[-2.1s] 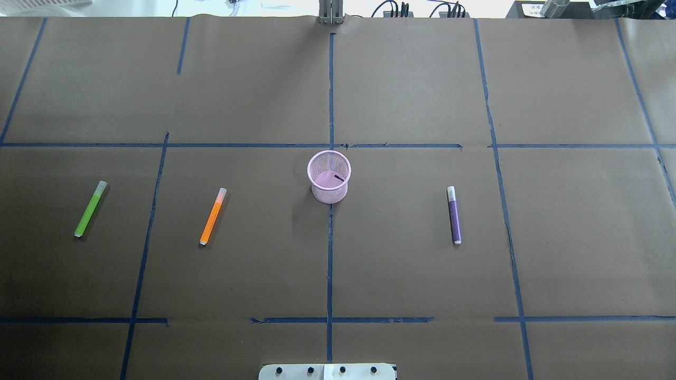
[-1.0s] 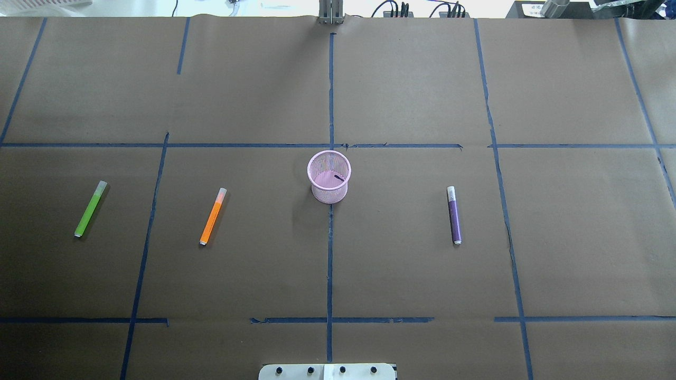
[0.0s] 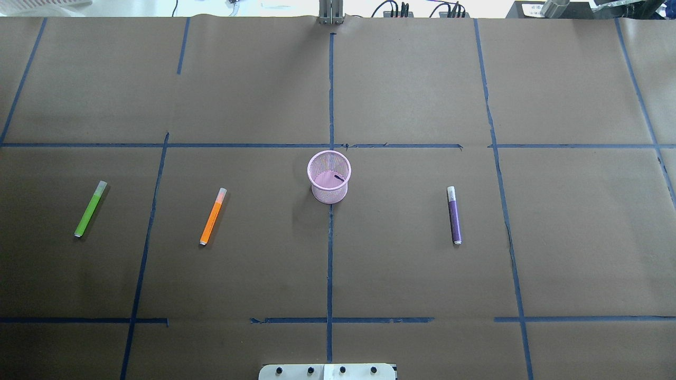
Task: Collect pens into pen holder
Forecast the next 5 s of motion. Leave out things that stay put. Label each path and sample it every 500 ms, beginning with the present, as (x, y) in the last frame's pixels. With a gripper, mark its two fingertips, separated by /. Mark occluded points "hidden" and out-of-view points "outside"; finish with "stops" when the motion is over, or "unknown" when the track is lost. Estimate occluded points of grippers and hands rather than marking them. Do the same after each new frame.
robot's left gripper: outside (14, 141)/(53, 151) (44, 151)/(80, 164) (54, 156)/(89, 170) (59, 159)/(92, 173) (63, 169)/(96, 183) (70, 175)/(101, 189) (85, 184)/(116, 196) (85, 186)/(116, 199) (85, 186)/(116, 198) (96, 192)/(110, 197)

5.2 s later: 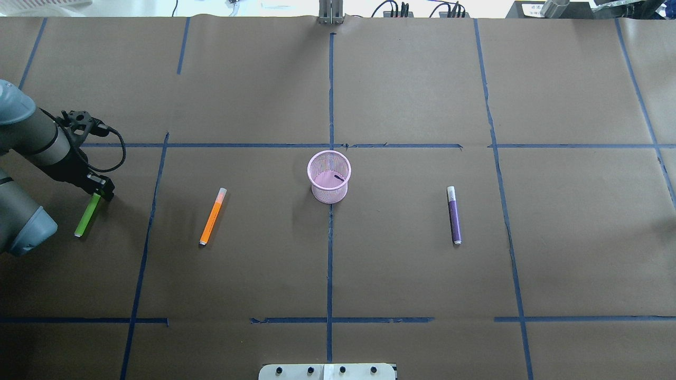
green pen: (91, 209) (92, 206) (91, 192) (115, 164) (202, 124) (266, 113) (315, 119) (338, 142) (336, 158) (328, 171) (325, 173)
robot's left gripper: (99, 193)/(108, 197) (102, 193)/(108, 195) (97, 172)/(103, 174) (126, 133)/(132, 135) (211, 103)/(217, 105) (277, 93)/(283, 96) (327, 100)/(334, 102) (340, 125)/(346, 128) (339, 138)/(345, 141) (329, 138)/(350, 146) (316, 127)/(351, 139)

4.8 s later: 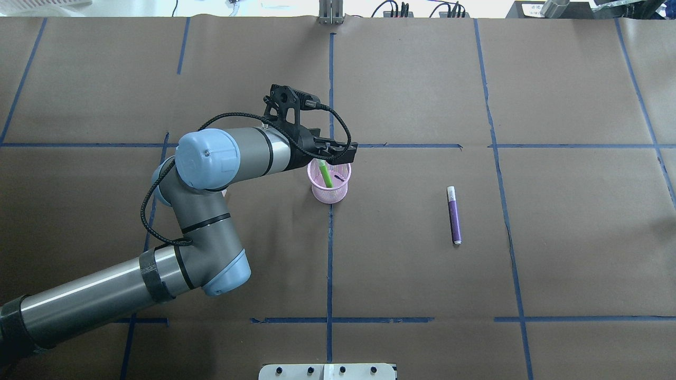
yellow pen: hidden hidden hidden hidden hidden hidden hidden (636, 121) (569, 95) (508, 80) (421, 101)
robot's left gripper: (321, 133)/(354, 146) (300, 113)/(335, 122) (262, 101)/(298, 105) (241, 103)/(277, 104) (220, 110)/(257, 109) (193, 124)/(230, 131) (181, 136)/(217, 153) (195, 175)/(229, 192) (201, 185)/(234, 199) stops
robot's right gripper: outside outside outside outside outside outside (666, 131)/(673, 129) (618, 104)/(624, 102) (564, 81)/(571, 80) (489, 69)/(496, 68) (412, 87)/(420, 86)

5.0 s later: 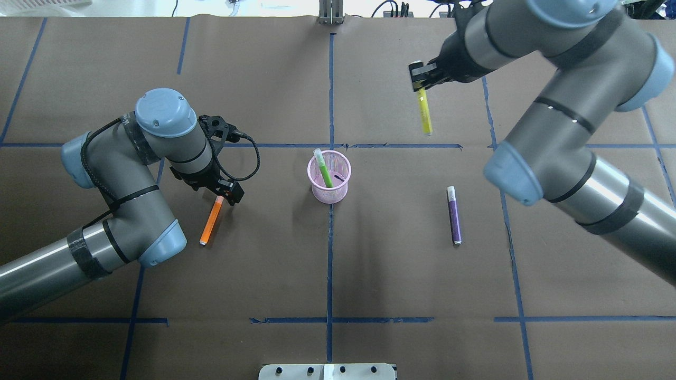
yellow pen: (422, 100) (374, 113) (358, 118) (342, 122) (326, 127) (331, 138) (330, 148) (330, 171) stops
robot's left gripper: (200, 188)/(233, 202) (201, 188)/(233, 202) (201, 188)/(234, 202) (201, 188)/(234, 202) (201, 188)/(234, 202) (201, 188)/(234, 202) (201, 188)/(234, 202) (201, 188)/(234, 202) (202, 188)/(234, 202) (208, 192)/(229, 201) (216, 196)/(222, 199)
robot's right gripper: (414, 86)/(422, 85) (357, 107)/(365, 105) (328, 112)/(337, 110) (319, 96)/(328, 95) (318, 115)/(326, 114) (327, 128)/(335, 126) (325, 134)/(332, 132) (310, 137)/(341, 131) (320, 142)/(363, 134) (354, 153)/(397, 146) (386, 154)/(428, 149)

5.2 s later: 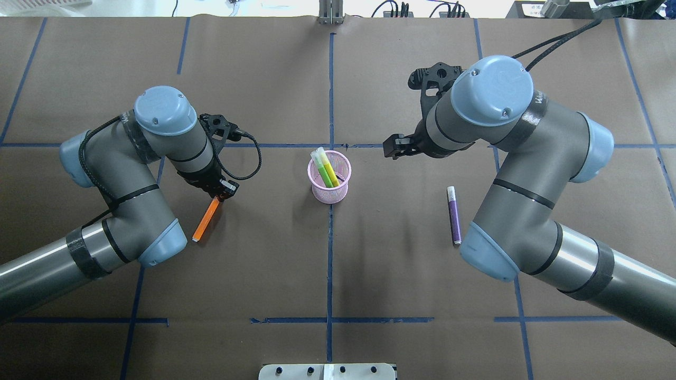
orange pen: (209, 214) (210, 194) (213, 165) (226, 139) (239, 122) (250, 111) (267, 99) (292, 92) (318, 104) (332, 126) (331, 150)
robot's left gripper: (217, 195)/(223, 198) (217, 174)/(223, 177) (219, 145)/(226, 147) (228, 115)/(235, 117) (244, 97)/(252, 98) (252, 87)/(260, 88) (263, 72)/(271, 73) (302, 68)/(310, 69) (326, 80)/(334, 80) (328, 112)/(335, 112) (330, 130)/(337, 132)
robot's right gripper: (394, 155)/(437, 151) (412, 168)/(454, 166) (429, 167)/(471, 166) (433, 173)/(473, 173) (434, 181)/(473, 182) (431, 193)/(468, 195) stops

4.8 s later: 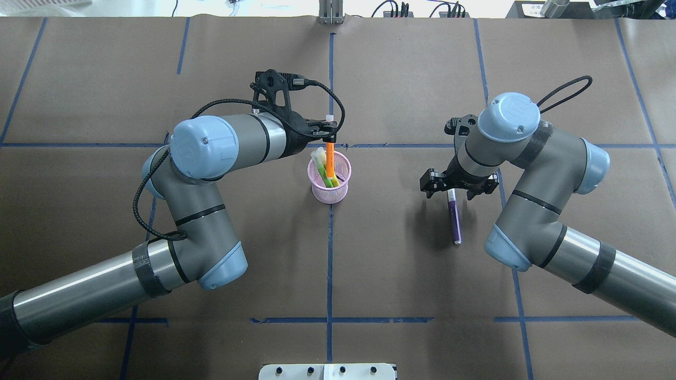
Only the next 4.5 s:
orange pen: (330, 147) (333, 156) (337, 167) stops
purple pen: (454, 215) (454, 215) (454, 215) (452, 215) (450, 215) (449, 214) (446, 205) (440, 193) (437, 182) (430, 132)
robot's left gripper: (328, 125)/(335, 126) (331, 134)/(338, 135) (323, 133)/(347, 137) (312, 124)/(349, 128) (281, 95)/(320, 97) (219, 54)/(258, 49) (132, 32)/(170, 26) (37, 36)/(74, 43) outside outside
robot's right gripper: (429, 195)/(466, 196) (429, 195)/(466, 196) (429, 195)/(466, 196) (431, 196)/(465, 197) (438, 198)/(456, 199) (443, 198)/(449, 198) (439, 188)/(446, 189) (435, 174)/(442, 174) (428, 157)/(435, 157) (420, 103)/(428, 102)

